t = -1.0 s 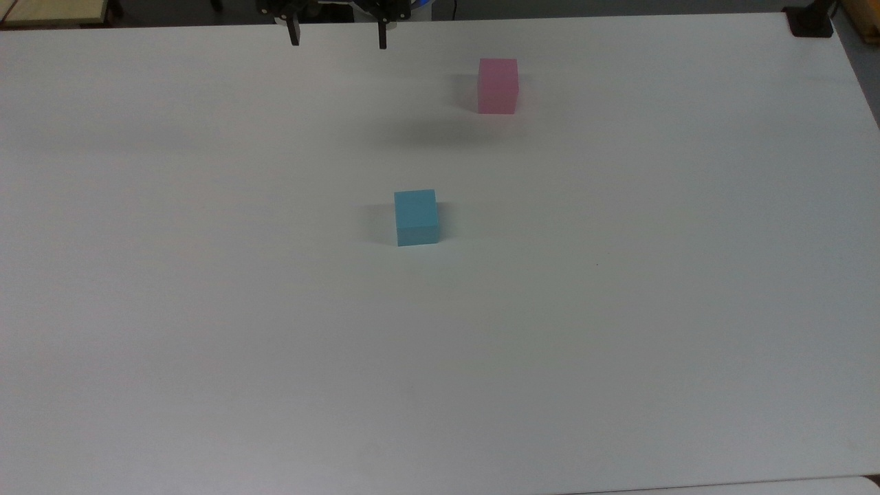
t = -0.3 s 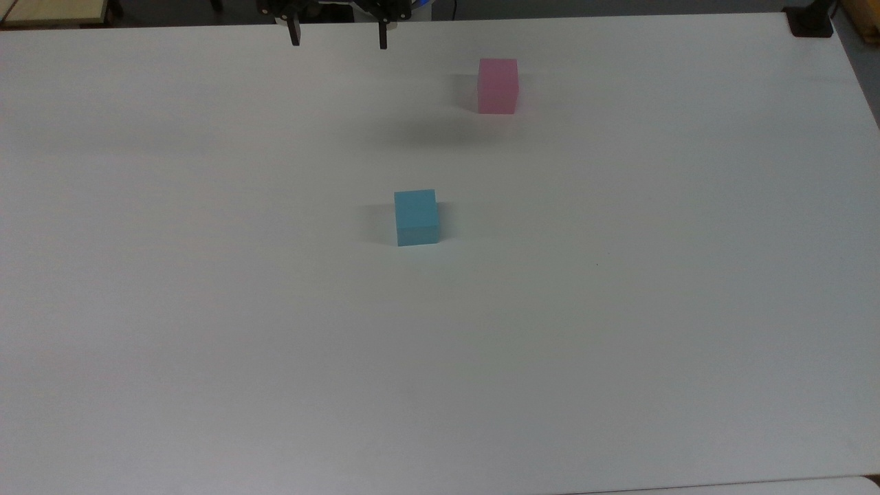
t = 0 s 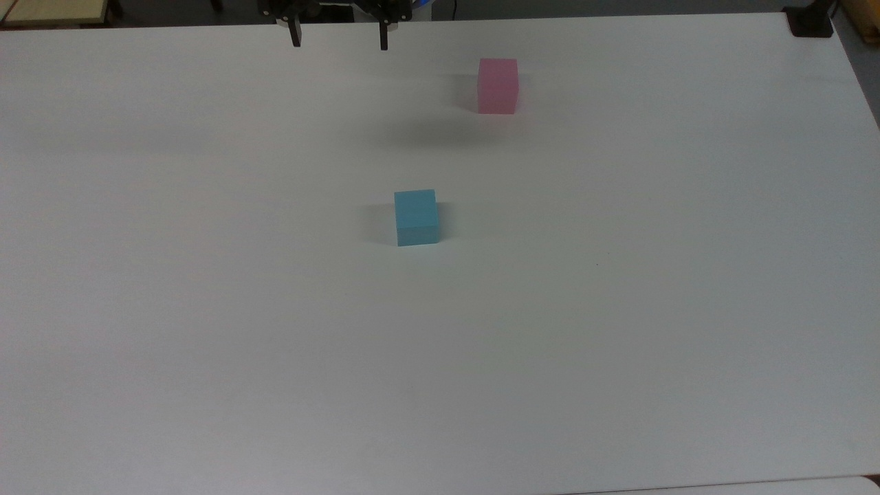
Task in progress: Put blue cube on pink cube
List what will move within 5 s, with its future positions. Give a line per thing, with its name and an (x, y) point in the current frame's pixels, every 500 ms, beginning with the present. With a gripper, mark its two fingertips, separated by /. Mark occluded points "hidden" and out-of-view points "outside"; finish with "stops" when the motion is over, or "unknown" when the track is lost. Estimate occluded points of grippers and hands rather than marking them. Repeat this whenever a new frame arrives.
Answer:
blue cube: (417, 217) (417, 217) (417, 217) (417, 217) (417, 217) (416, 217) (415, 210) (416, 177) (422, 133) (454, 66) (500, 6)
gripper: (304, 44)/(381, 46) (333, 63)/(409, 64) (363, 107)/(435, 106) (386, 172)/(448, 170) (385, 196)/(444, 194) (388, 216)/(445, 214) (399, 223)/(435, 223) (391, 169)/(434, 170) (391, 140)/(438, 141) (435, 68)/(479, 66) (476, 10)/(517, 10)

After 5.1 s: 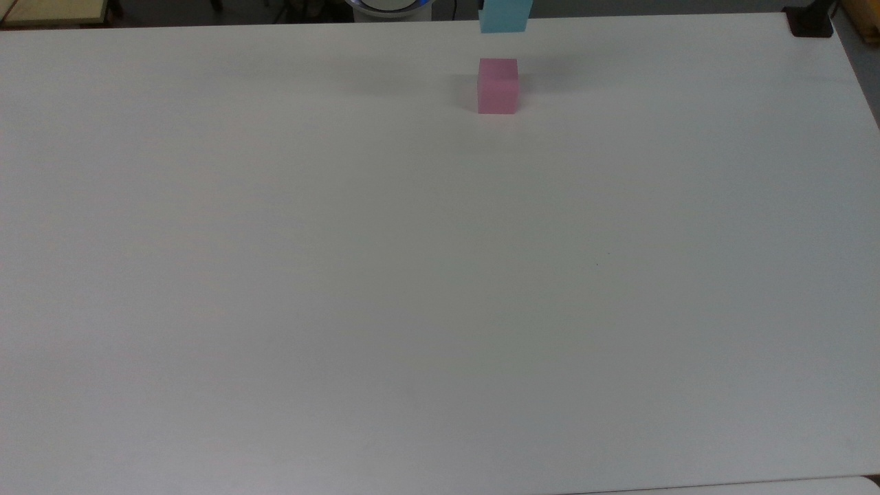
blue cube: (506, 0) (515, 25) (510, 45) (504, 62) stops
gripper: (483, 7)/(524, 8) (497, 34)/(532, 33) (492, 51)/(527, 51) (484, 69)/(518, 71) (483, 70)/(517, 72) (482, 68)/(518, 71) (471, 50)/(526, 56) outside outside (309, 22)/(386, 23) (332, 32)/(408, 35)

